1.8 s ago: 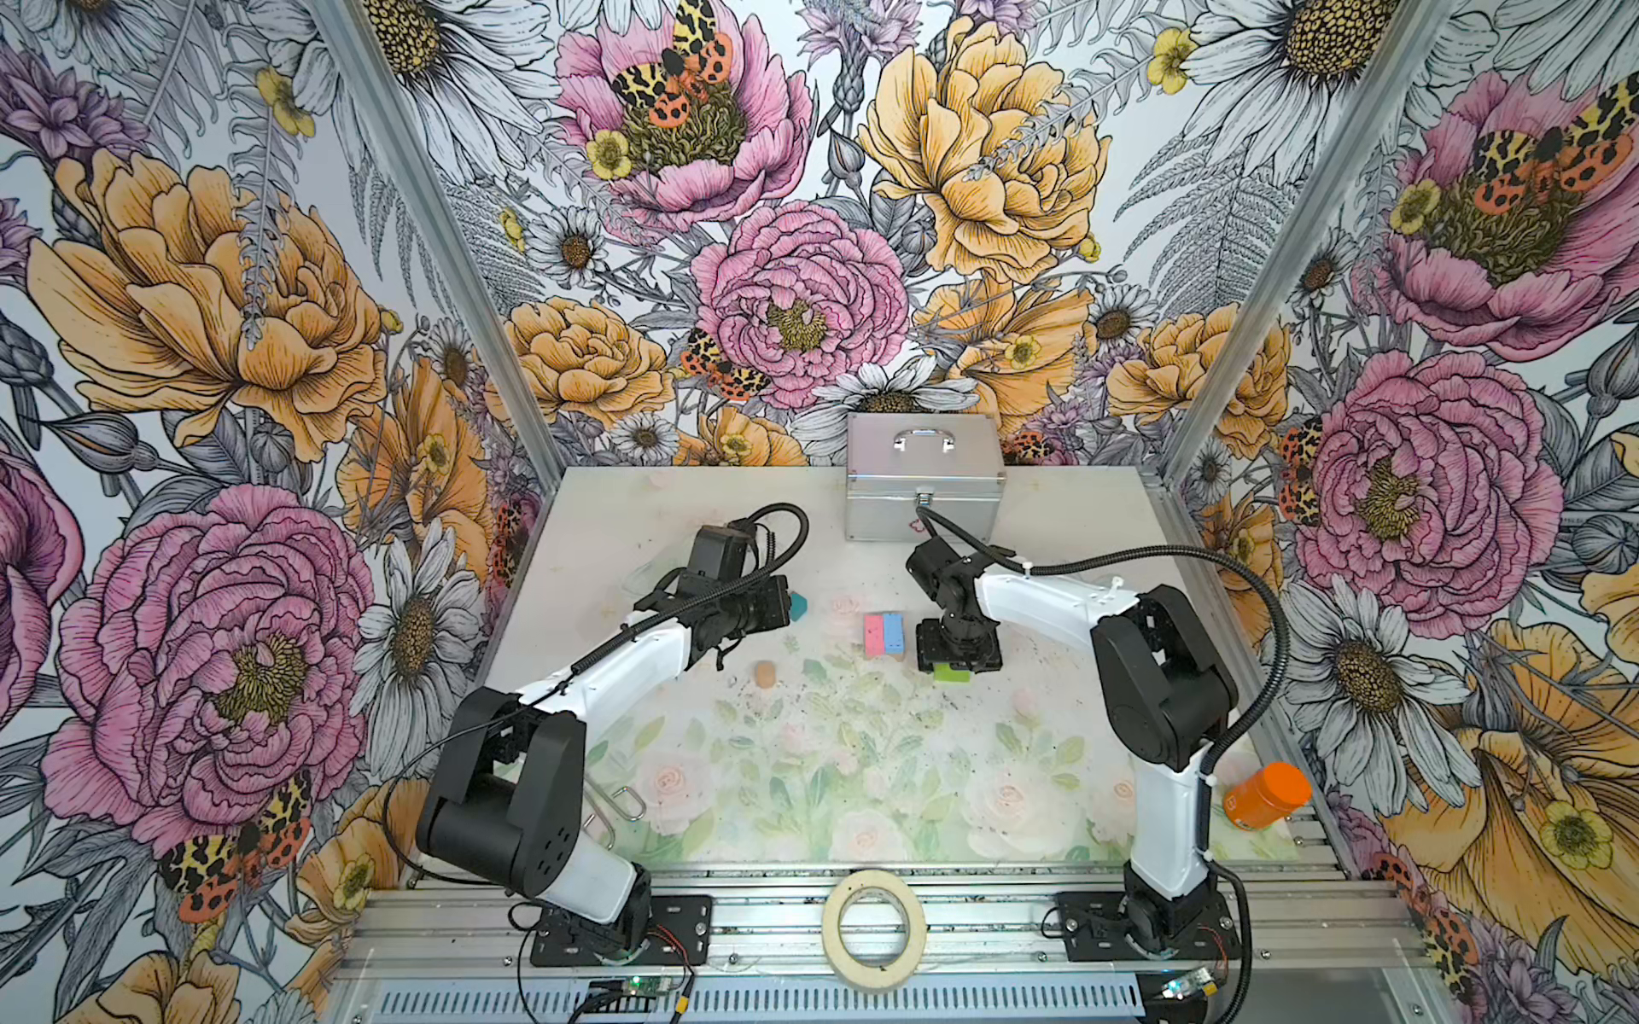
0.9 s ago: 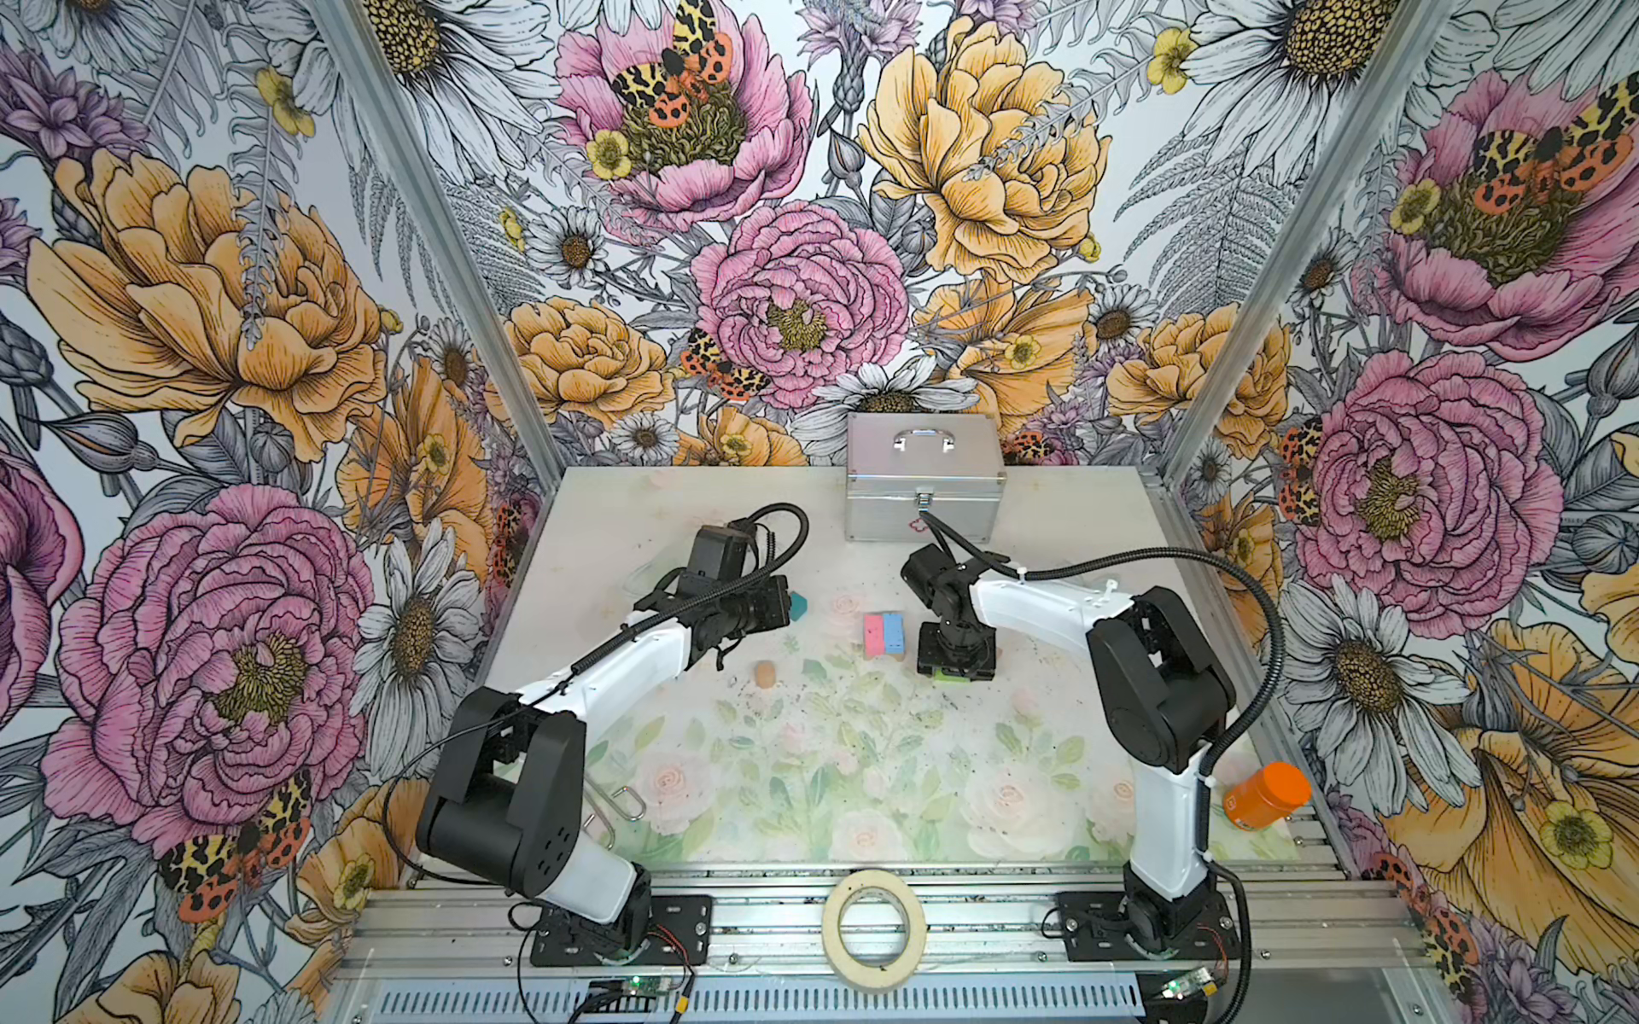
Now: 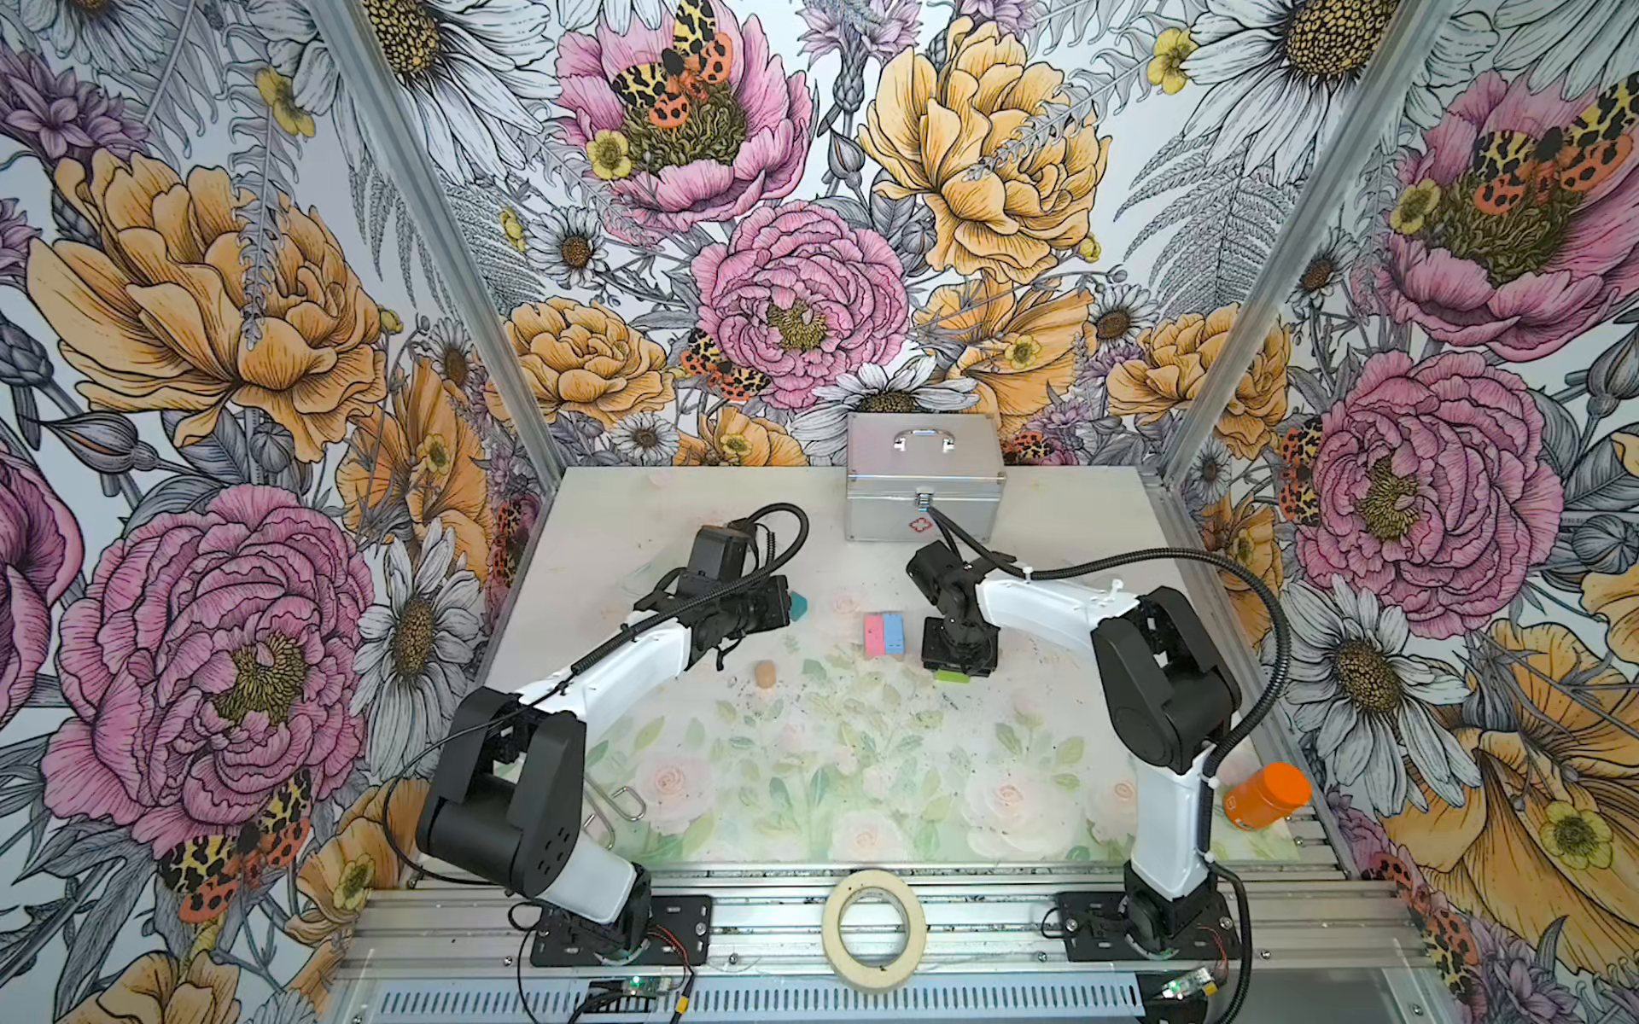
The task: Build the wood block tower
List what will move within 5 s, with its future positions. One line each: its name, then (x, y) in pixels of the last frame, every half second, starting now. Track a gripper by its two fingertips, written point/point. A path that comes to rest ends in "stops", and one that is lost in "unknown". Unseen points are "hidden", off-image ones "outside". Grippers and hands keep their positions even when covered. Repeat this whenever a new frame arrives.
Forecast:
lime green rectangular block: (950, 673) (950, 666) (922, 620) (898, 625) (885, 628) stops
right gripper: (930, 671)/(971, 673) (930, 663)/(971, 666) (901, 617)/(942, 620) (878, 624)/(919, 623) (866, 628)/(905, 626) stops

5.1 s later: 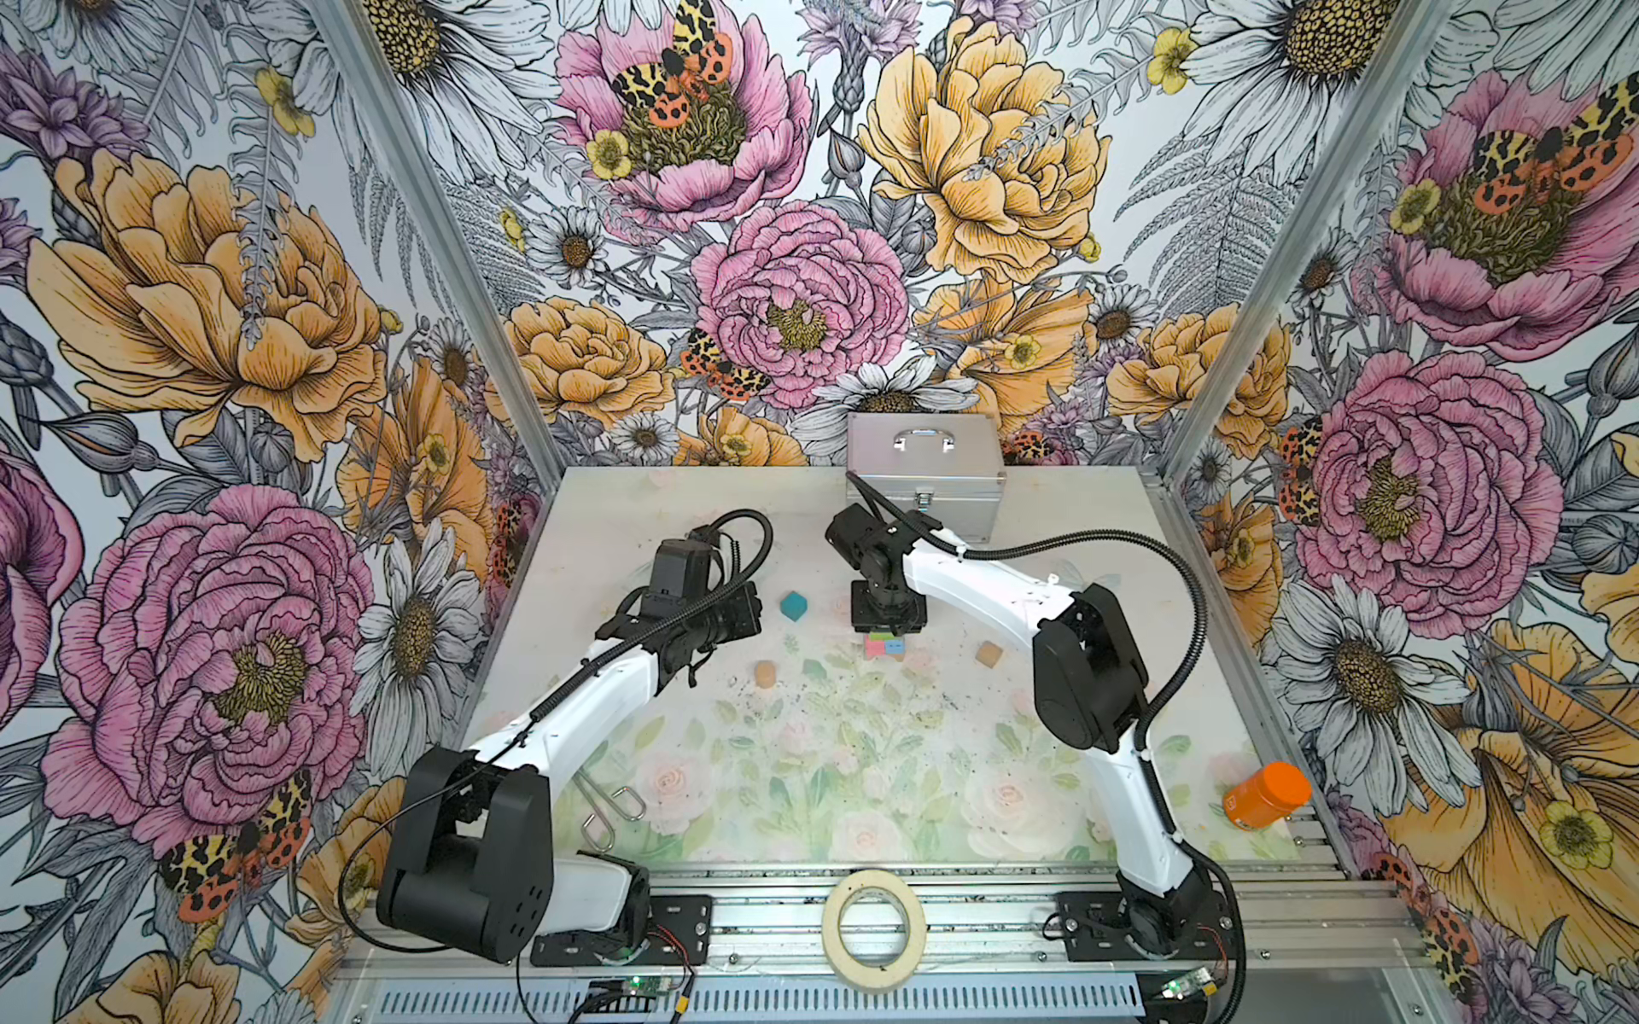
left gripper: (758, 627)/(758, 602) (758, 627)/(758, 602) (758, 627)/(758, 602) (758, 627)/(758, 602) (758, 627)/(758, 602) (758, 627)/(758, 602) (758, 627)/(758, 602) (763, 627)/(771, 602) (794, 607)/(822, 596) (779, 609)/(814, 612) (773, 604)/(804, 612)
right gripper: (866, 632)/(904, 630) (866, 632)/(904, 630) (866, 632)/(904, 630) (866, 632)/(904, 630) (864, 632)/(905, 630) (860, 632)/(909, 630) (855, 625)/(912, 625) (894, 596)/(945, 599) (945, 620)/(988, 627) (966, 627)/(1007, 637) (963, 627)/(1004, 637)

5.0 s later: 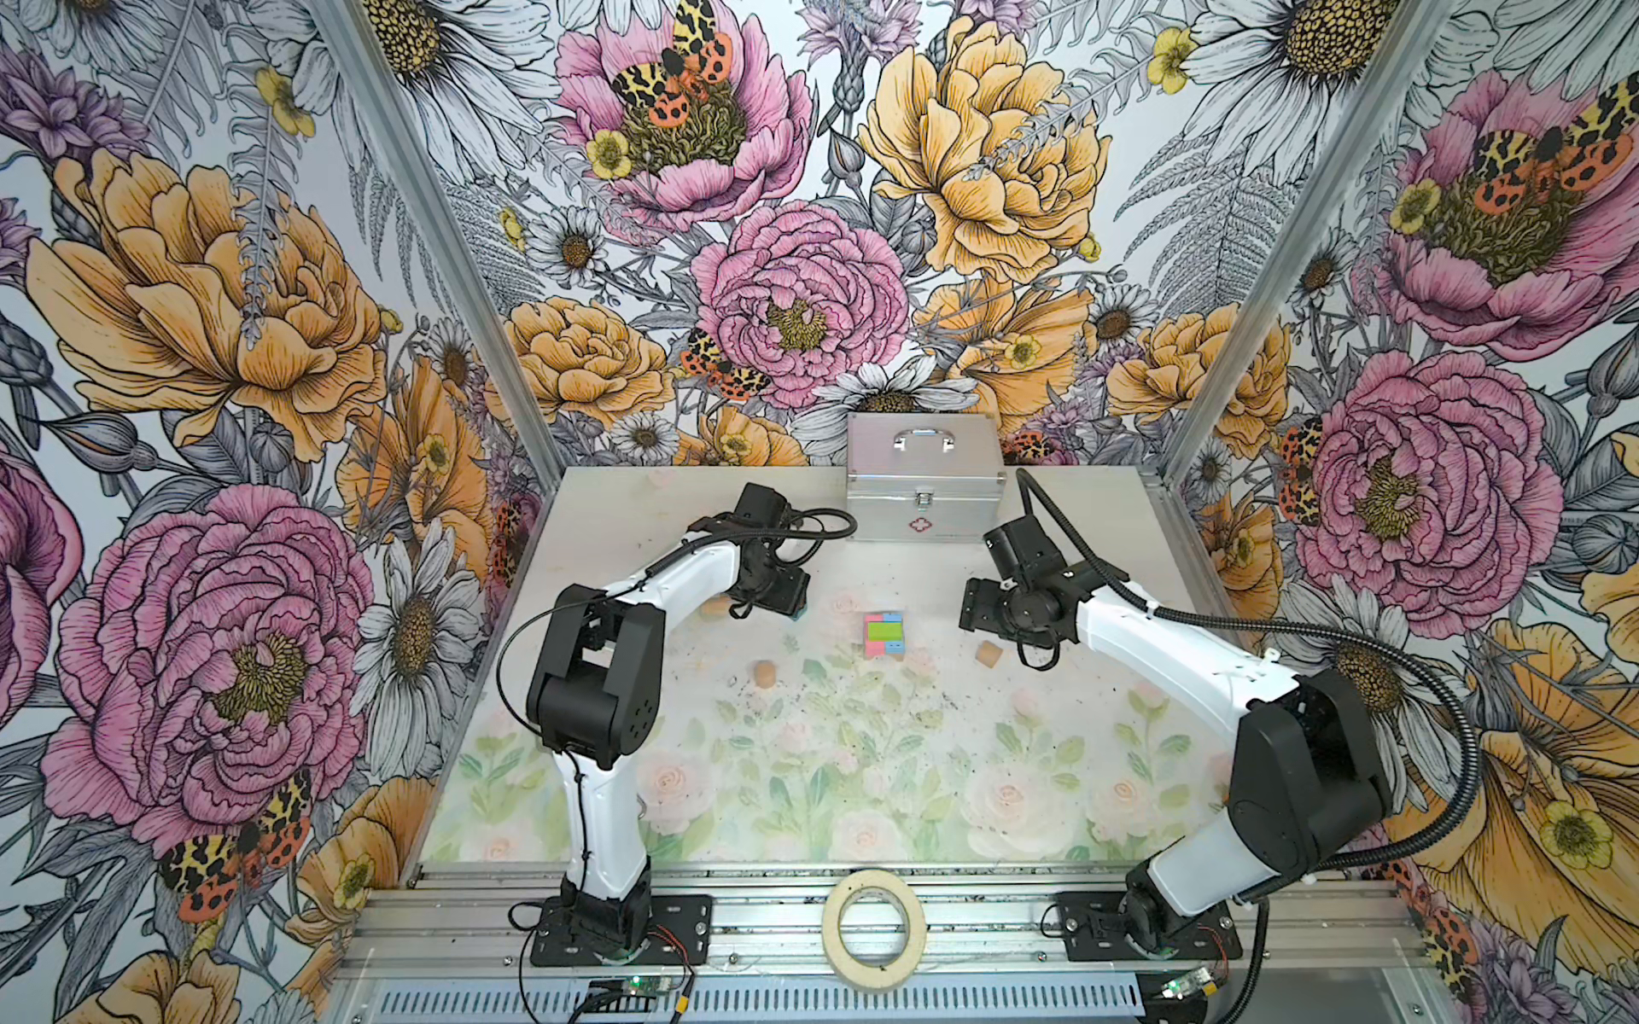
teal block: (794, 607) (794, 607) (795, 607) (798, 609) (809, 607) hidden (881, 617) stops
left gripper: (773, 604)/(804, 612) (778, 602)/(807, 612) (782, 603)/(808, 612) (785, 606)/(811, 612) (814, 602)/(840, 606) (858, 596)/(884, 596) (868, 617)/(896, 617) stops
right gripper: (963, 627)/(1004, 637) (963, 628)/(1004, 638) (963, 630)/(1004, 640) (963, 630)/(1004, 640) (968, 634)/(1006, 644) (981, 645)/(1012, 655) stops

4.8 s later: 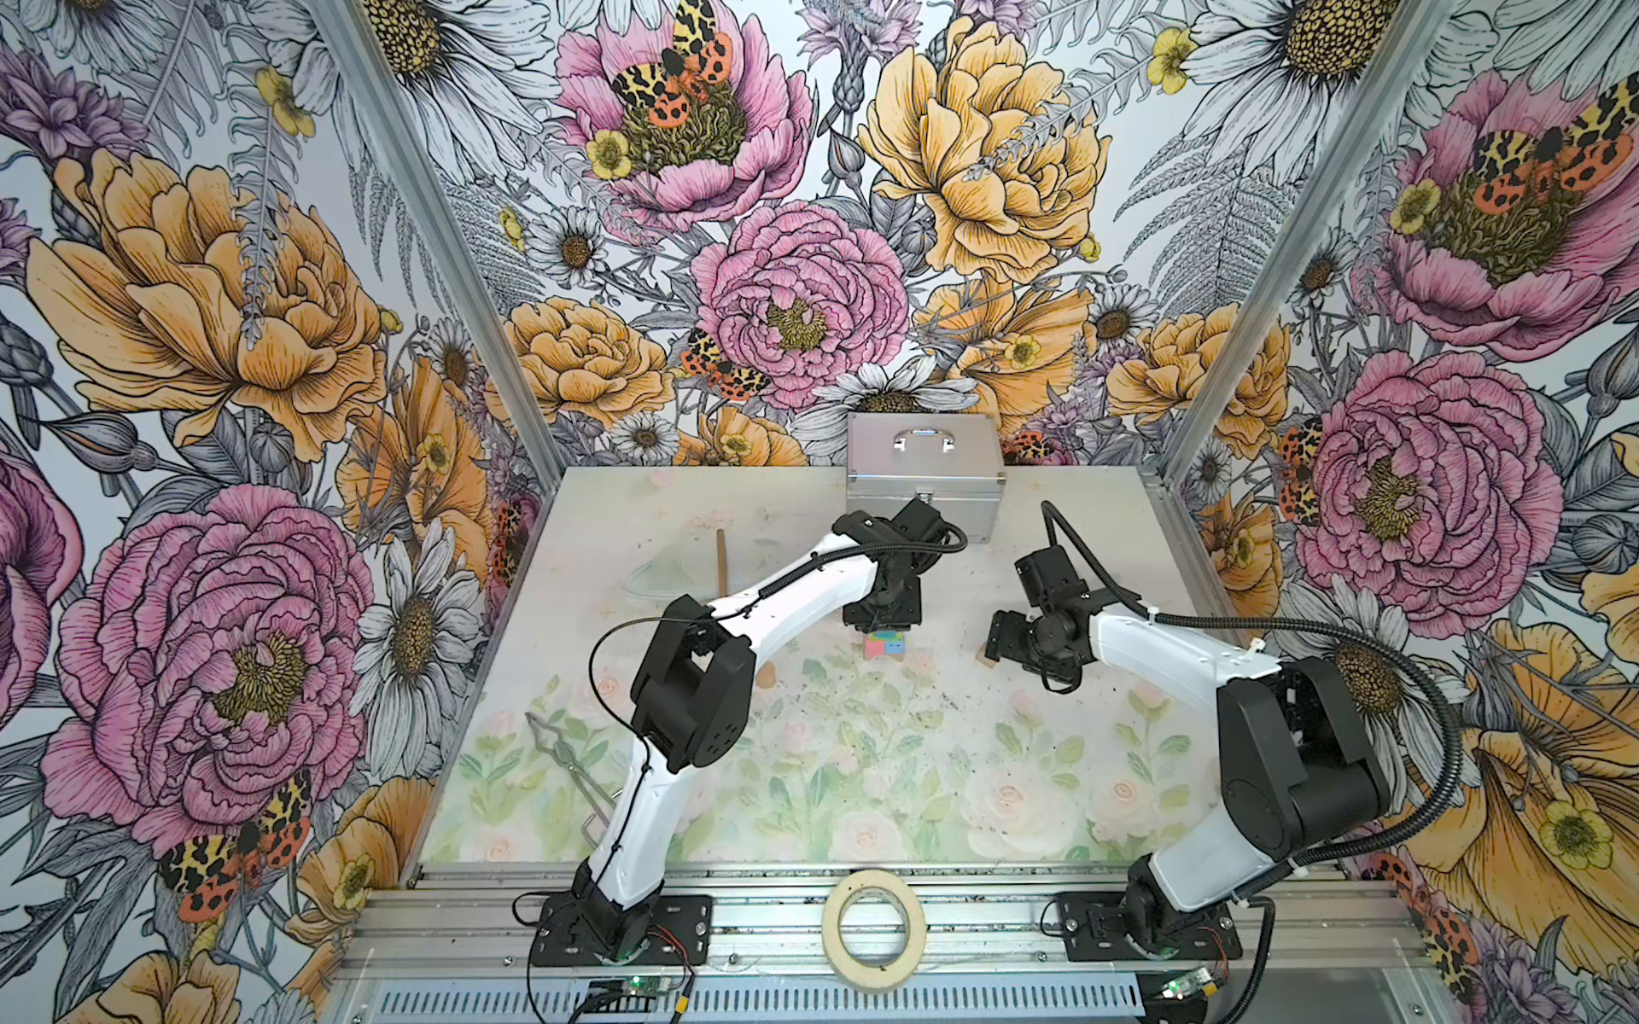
left gripper: (871, 622)/(899, 622) (871, 622)/(899, 622) (871, 622)/(899, 622) (871, 622)/(899, 622) (870, 622)/(901, 622) (868, 618)/(905, 618) (851, 588)/(885, 585) (827, 586)/(843, 577) (843, 608)/(849, 597) (858, 623)/(861, 612) (866, 631)/(869, 621)
right gripper: (986, 655)/(1014, 663) (986, 655)/(1014, 663) (986, 655)/(1014, 663) (986, 655)/(1014, 663) (987, 656)/(1014, 664) (990, 657)/(1014, 665) (999, 643)/(1016, 653) (989, 609)/(998, 620) (940, 603)/(946, 614) (910, 606)/(914, 616) (901, 608)/(903, 617)

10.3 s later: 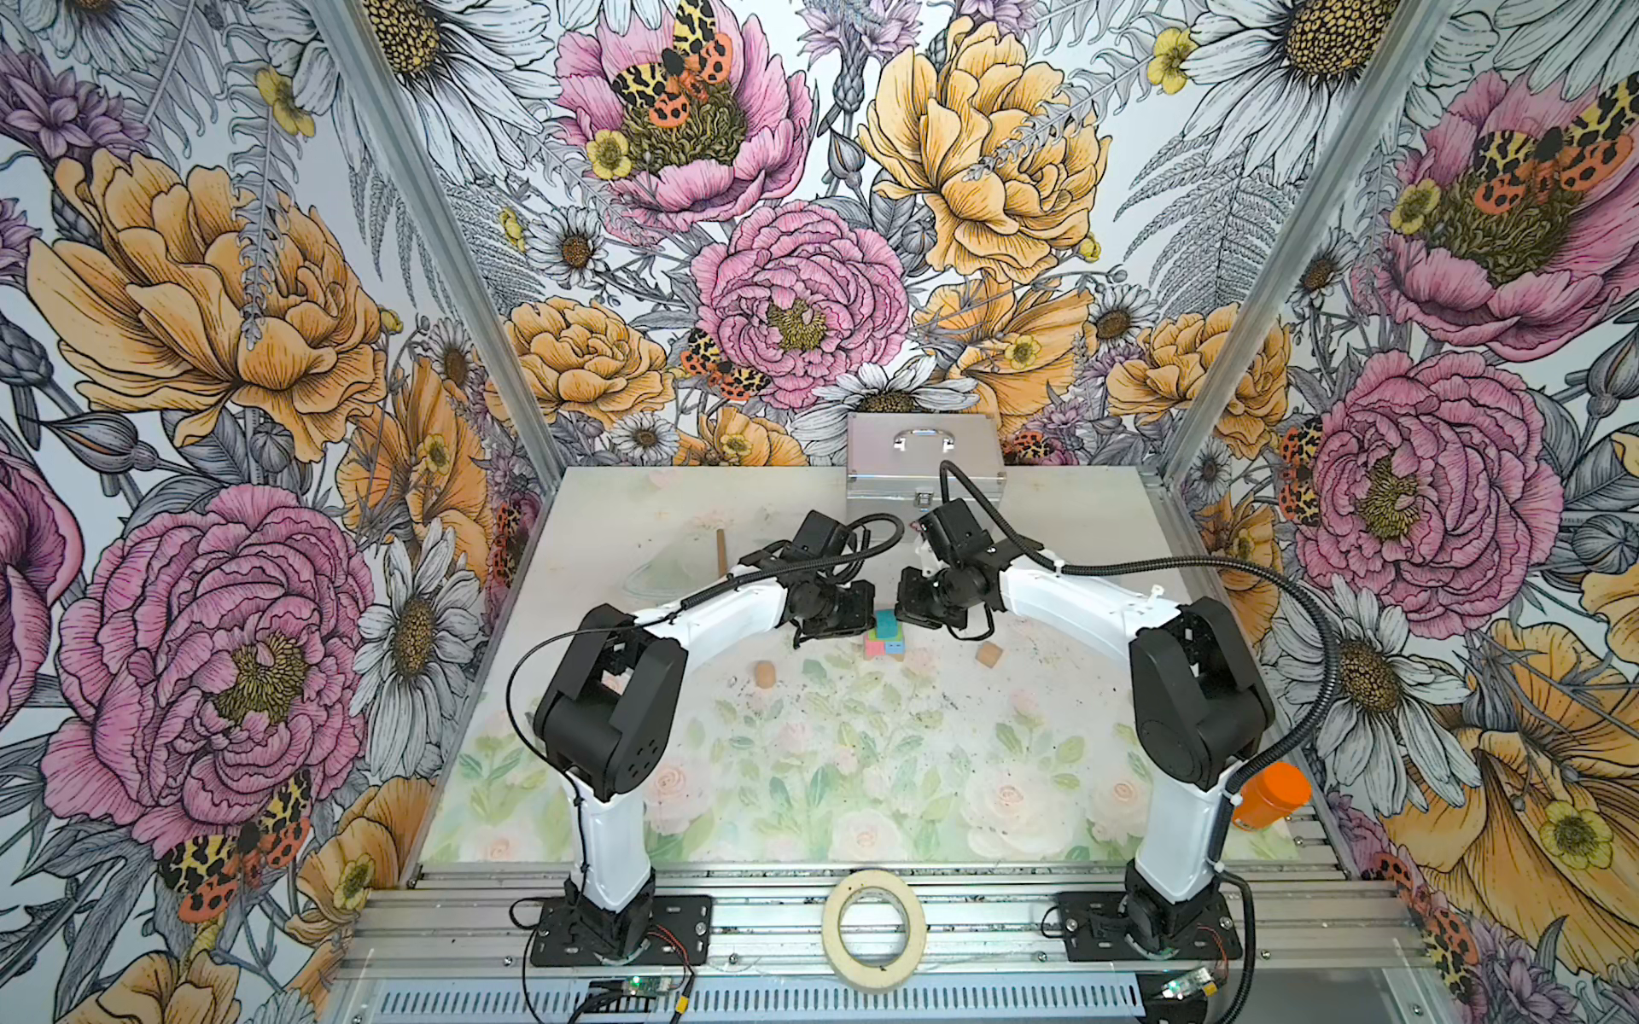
left gripper: (873, 625)/(873, 614) (873, 625)/(873, 614) (873, 625)/(873, 614) (873, 625)/(873, 614) (873, 625)/(873, 614) (872, 623)/(872, 613) (843, 607)/(845, 596) (785, 635)/(801, 628) (753, 668)/(784, 665) stops
right gripper: (894, 609)/(896, 620) (894, 611)/(896, 621) (894, 612)/(896, 622) (894, 613)/(896, 623) (894, 614)/(896, 625) (895, 616)/(898, 626) (909, 611)/(911, 621) (937, 613)/(941, 623) (958, 625)/(964, 635) stops

